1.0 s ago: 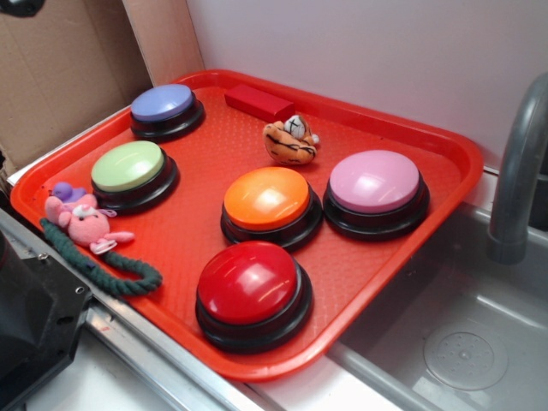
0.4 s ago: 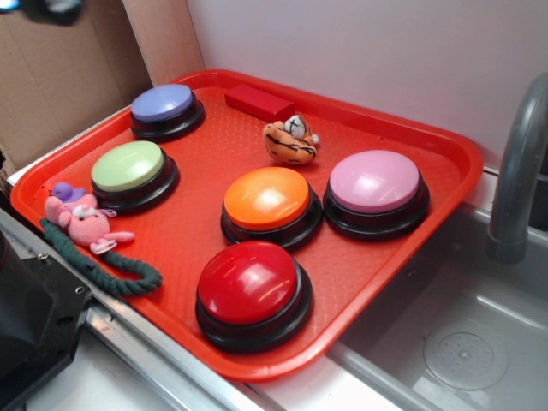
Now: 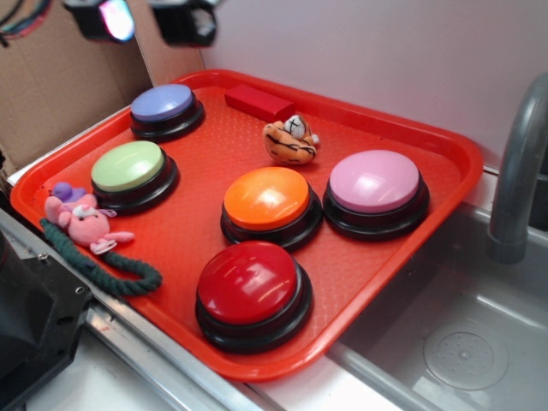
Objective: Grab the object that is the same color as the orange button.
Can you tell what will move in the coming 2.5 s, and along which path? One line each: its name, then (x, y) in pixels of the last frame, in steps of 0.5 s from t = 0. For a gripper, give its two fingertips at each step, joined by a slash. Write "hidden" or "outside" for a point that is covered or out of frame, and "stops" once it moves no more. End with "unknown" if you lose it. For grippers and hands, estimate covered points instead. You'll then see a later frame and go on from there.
orange tiger plush toy: (290, 141) (290, 141) (290, 142) (288, 143) (261, 129) (194, 92)
robot's right gripper: (122, 47)/(187, 48) (218, 98)/(284, 92) (259, 142)/(321, 135) (274, 156)/(320, 152) (268, 140)/(305, 141) (202, 97)/(237, 102)

